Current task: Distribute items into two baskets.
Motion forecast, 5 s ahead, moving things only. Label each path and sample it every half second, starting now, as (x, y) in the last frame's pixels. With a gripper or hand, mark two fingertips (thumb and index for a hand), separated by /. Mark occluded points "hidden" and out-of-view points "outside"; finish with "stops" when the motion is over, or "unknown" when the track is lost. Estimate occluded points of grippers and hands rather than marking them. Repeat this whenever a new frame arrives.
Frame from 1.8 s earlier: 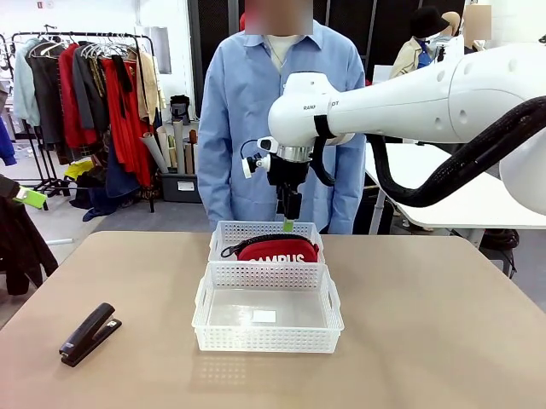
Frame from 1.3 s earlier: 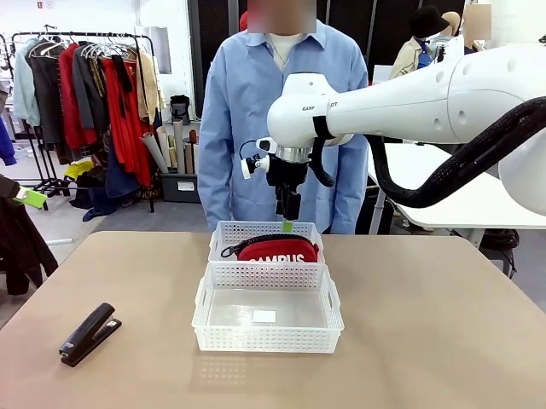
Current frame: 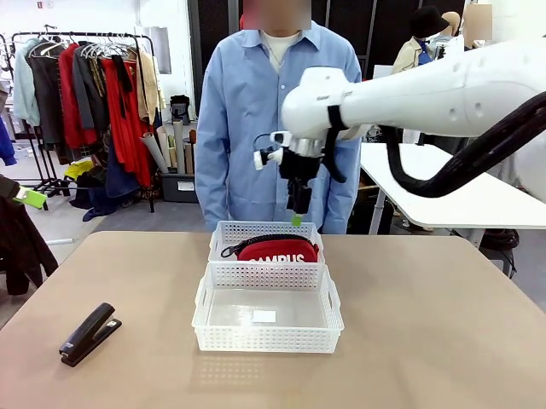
human hand: outside outside outside outside outside (267, 150)/(261, 155) (208, 184)/(181, 193) (167, 242)/(126, 258) (167, 249)/(126, 268) stops
robot's left gripper: (42, 203)/(28, 197) (42, 203)/(28, 197) (42, 202)/(28, 197) (42, 202)/(28, 197) (42, 202)/(28, 197) (42, 202)/(28, 197) (42, 202)/(28, 197) (42, 202)/(28, 197) (42, 202)/(28, 197) (42, 202)/(28, 197) (52, 214)/(38, 209)
robot's right gripper: (290, 210)/(293, 226) (343, 198)/(343, 209) (407, 210)/(408, 219) (439, 212)/(441, 216) (458, 198)/(463, 191) (488, 210)/(488, 200) (491, 215)/(491, 206) stops

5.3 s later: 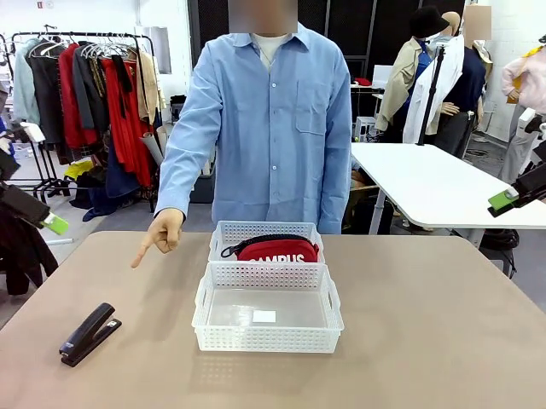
human hand: (172, 248)/(133, 267) (178, 249)/(139, 268) (178, 251)/(139, 270) (177, 252)/(139, 271) (176, 253)/(138, 270) (174, 254)/(136, 270) (176, 254)/(139, 271) (174, 252)/(139, 269) (182, 242)/(156, 256) (206, 225)/(200, 230) outside
robot's left gripper: (63, 229)/(47, 224) (68, 255)/(52, 247) (76, 275)/(59, 266) (84, 283)/(66, 272) (92, 292)/(74, 281) (98, 304)/(80, 292) (103, 317)/(84, 305) (105, 328)/(87, 316) (107, 334)/(89, 321) (104, 337)/(93, 329) (103, 334)/(96, 329)

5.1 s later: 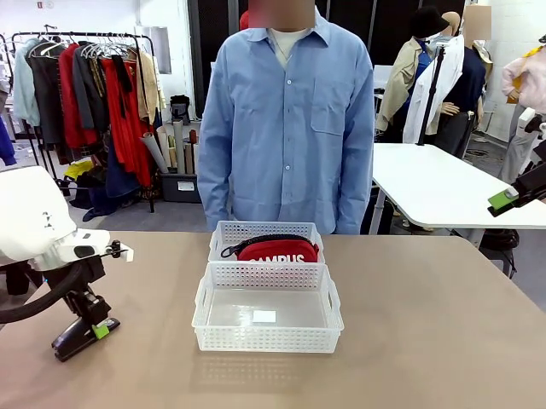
black stapler: (84, 335) (81, 328) (74, 285) (87, 234) (106, 211) (106, 213) (106, 213) (106, 213) (106, 213) (110, 216) (124, 234)
human hand: outside outside outside outside outside outside (283, 192)/(287, 203) (282, 209)/(277, 229) (281, 222)/(269, 249) stops
robot's left gripper: (103, 334)/(96, 329) (100, 335)/(92, 331) (94, 288)/(87, 284) (107, 234)/(103, 229) (126, 218)/(123, 212) (123, 220)/(120, 214) (123, 220)/(120, 214) (123, 220)/(120, 214) (123, 220)/(120, 214) (124, 221)/(121, 214) (140, 240)/(138, 232)

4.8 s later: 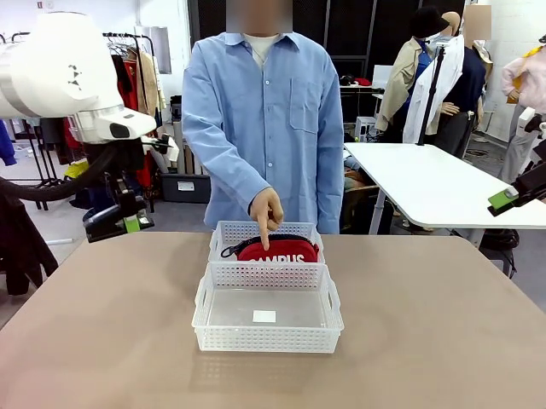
black stapler: (117, 222) (136, 252) (167, 260) (202, 263) (225, 273) (242, 283) (249, 289) (250, 300) (250, 307) (251, 309) (251, 314)
human hand: (277, 222)/(266, 250) (276, 222)/(265, 249) (280, 222)/(268, 251) (286, 223)/(274, 251) stops
robot's left gripper: (134, 229)/(131, 222) (150, 258)/(149, 248) (181, 269)/(181, 259) (214, 271)/(215, 262) (238, 283)/(240, 273) (258, 294)/(259, 284) (261, 299)/(263, 289) (260, 311)/(262, 300) (261, 317)/(263, 306) (261, 320)/(263, 309) (260, 320)/(264, 299)

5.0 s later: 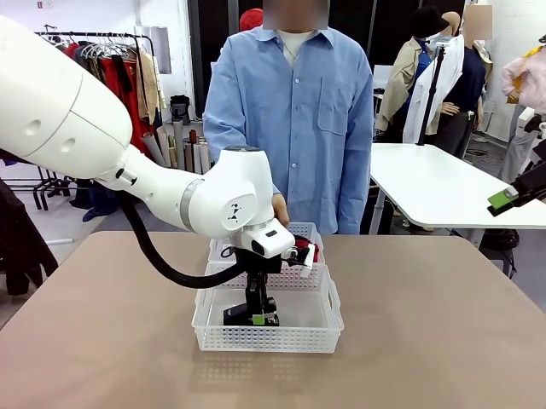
robot's left gripper: (260, 320)/(264, 299) (259, 312)/(264, 285) (261, 295)/(263, 266) (263, 296)/(265, 268) (263, 296)/(265, 268) (263, 296)/(265, 267) (249, 274)/(248, 246) (193, 225)/(188, 199) (139, 219)/(129, 194) (104, 206)/(86, 190) (65, 201)/(43, 191)

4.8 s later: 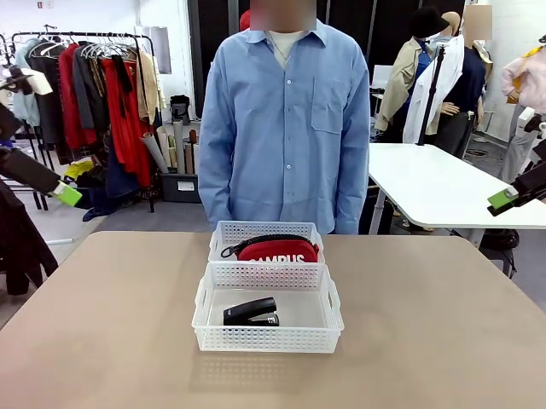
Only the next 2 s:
robot's left gripper: (75, 199)/(54, 189) (58, 200)/(37, 190) (58, 200)/(37, 190) (29, 202)/(15, 197) (14, 212)/(7, 213)

